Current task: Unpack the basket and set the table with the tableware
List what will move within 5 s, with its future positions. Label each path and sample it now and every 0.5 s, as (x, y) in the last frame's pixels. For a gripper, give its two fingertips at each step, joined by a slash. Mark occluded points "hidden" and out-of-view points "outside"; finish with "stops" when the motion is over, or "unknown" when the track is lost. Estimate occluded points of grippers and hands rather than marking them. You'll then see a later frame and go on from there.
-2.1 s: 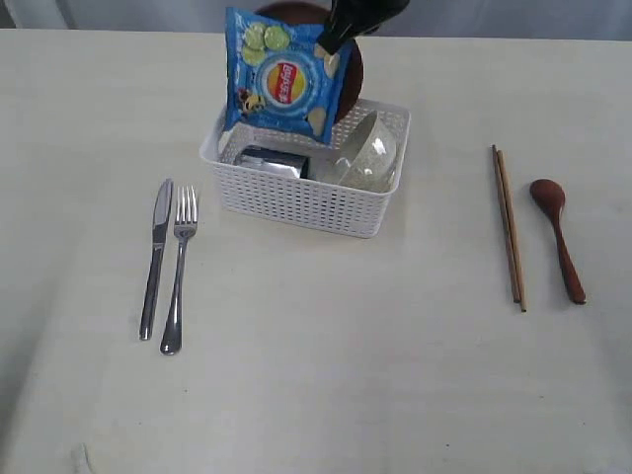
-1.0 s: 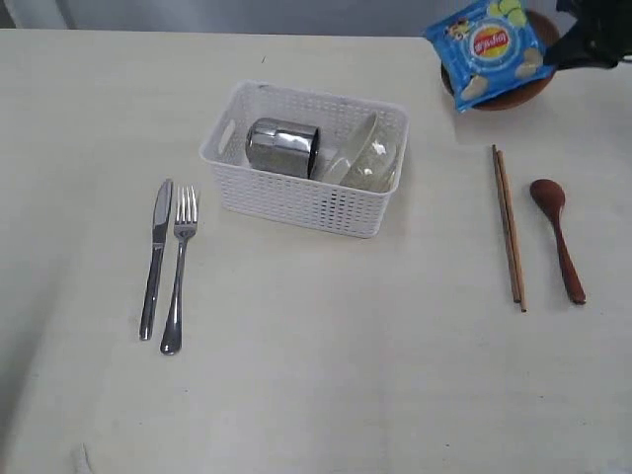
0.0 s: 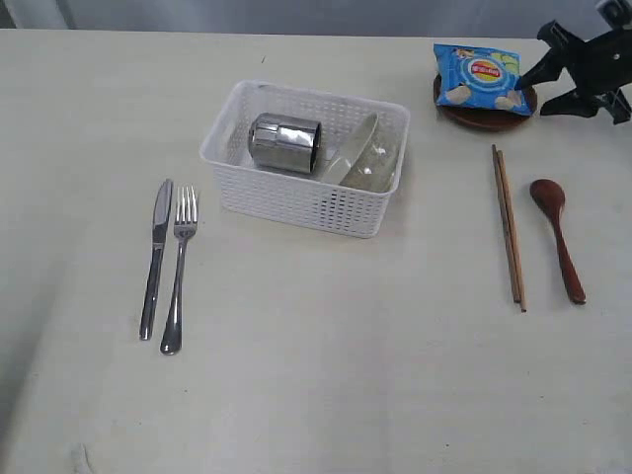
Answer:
white ceramic bowl: (361, 158) (361, 158) (361, 158) (361, 158) (361, 158) (361, 158) (354, 150) (344, 131) (345, 76) (321, 172) (298, 268)
steel cup: (284, 143) (284, 143) (284, 143) (284, 143) (284, 143) (284, 143) (279, 142) (270, 141) stops
robot's right gripper: (520, 86)/(545, 111) outside (350, 6)/(397, 6) (303, 28)/(338, 24) (403, 85)/(429, 77) (350, 110)/(402, 104) (349, 136)/(391, 131) (386, 108)/(391, 107) (373, 24)/(378, 23) (339, 185)/(343, 184) (338, 255)/(342, 254)

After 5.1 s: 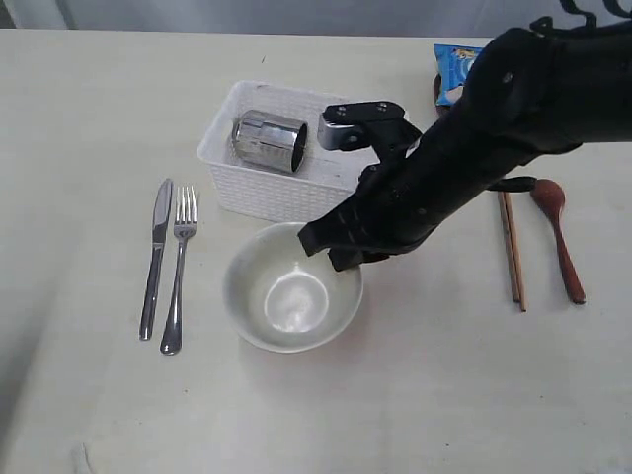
steel cup: (270, 141) (270, 141) (270, 141) (270, 141) (270, 141) (270, 141) (267, 140) (256, 137) (259, 135) (294, 133) (330, 132)
white plastic basket: (305, 158) (305, 158) (305, 158) (305, 158) (305, 158) (305, 158) (303, 156) (294, 149) (298, 147) (337, 146) (376, 145)
robot's right gripper: (340, 256)/(344, 255) (343, 271)/(347, 270) (322, 248)/(360, 244) (294, 72)/(338, 83) (269, 86)/(308, 102) (272, 121)/(308, 137) (274, 121)/(309, 137) (286, 114)/(288, 115) (299, 118)/(299, 118) (389, 117)/(389, 117) (426, 85)/(426, 85)

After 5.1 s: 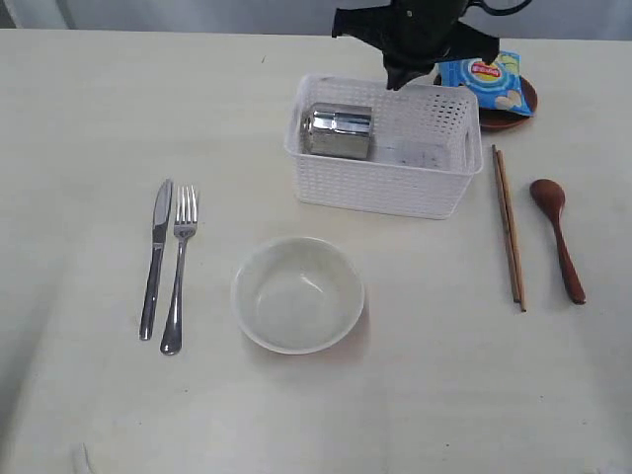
steel cup: (337, 131) (337, 131) (337, 131) (342, 130) (352, 128) (294, 82) (206, 53) (186, 107) (189, 125) (191, 133) (190, 133)
robot's right gripper: (397, 81)/(397, 81) (335, 104)/(378, 117) (339, 101)/(377, 119) (337, 107)/(372, 126) (336, 109)/(340, 111) (326, 29)/(331, 31) (158, 53)/(164, 50) (151, 108)/(155, 106) (159, 126)/(164, 124) (168, 140)/(172, 138) (160, 142)/(188, 132)

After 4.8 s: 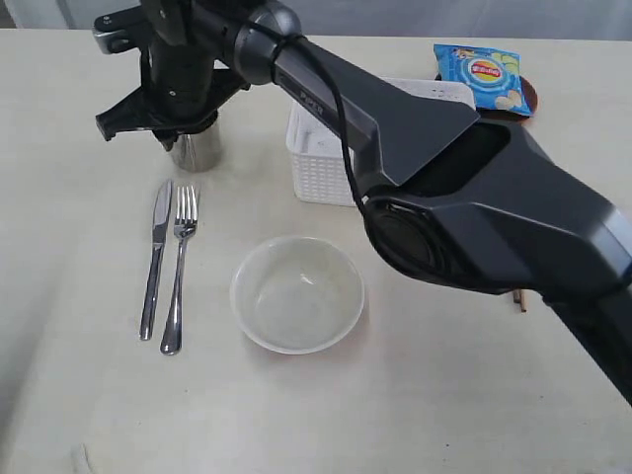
robot's right gripper: (162, 142)/(183, 134) (143, 98)/(173, 88) outside outside outside outside (290, 47)/(290, 47) (464, 56)/(464, 56) (483, 55)/(483, 55) (560, 86)/(560, 86) (552, 202)/(552, 202)

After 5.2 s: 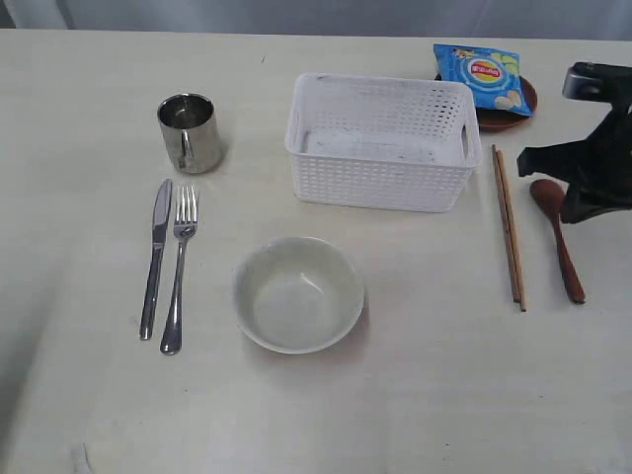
dark wooden spoon: (558, 238) (558, 238) (558, 238) (558, 238) (548, 213) (530, 170) (492, 163) (370, 297) (357, 310) (346, 318) (338, 320)
robot's right gripper: (568, 212)/(568, 212) (569, 199)/(569, 199) (540, 216)/(579, 218) (539, 208)/(576, 210) (558, 224)/(581, 227) (577, 189)/(593, 191) (458, 136)/(475, 133) (345, 282)/(358, 271) (314, 299)/(326, 287) (318, 307)/(330, 296) (304, 311)/(338, 281)

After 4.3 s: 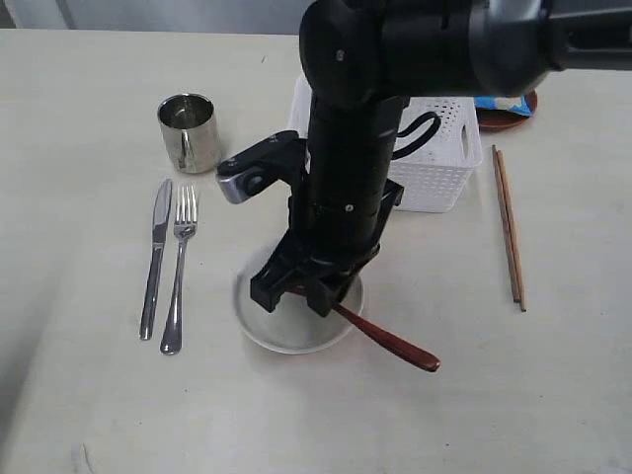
white plastic basket: (383, 142) (383, 142) (383, 142) (383, 142) (383, 142) (399, 126) (381, 143) stops
dark wooden spoon: (350, 317) (342, 319) (334, 322) stops
robot's right gripper: (317, 305)/(329, 293) (309, 312)/(336, 288) (351, 218)/(387, 183) (536, 176)/(584, 174) (505, 198)/(547, 197) (514, 197)/(556, 194) (510, 159)/(554, 159) (555, 171)/(603, 166) (546, 242)/(570, 240) (516, 243)/(554, 242) (522, 236)/(559, 234)

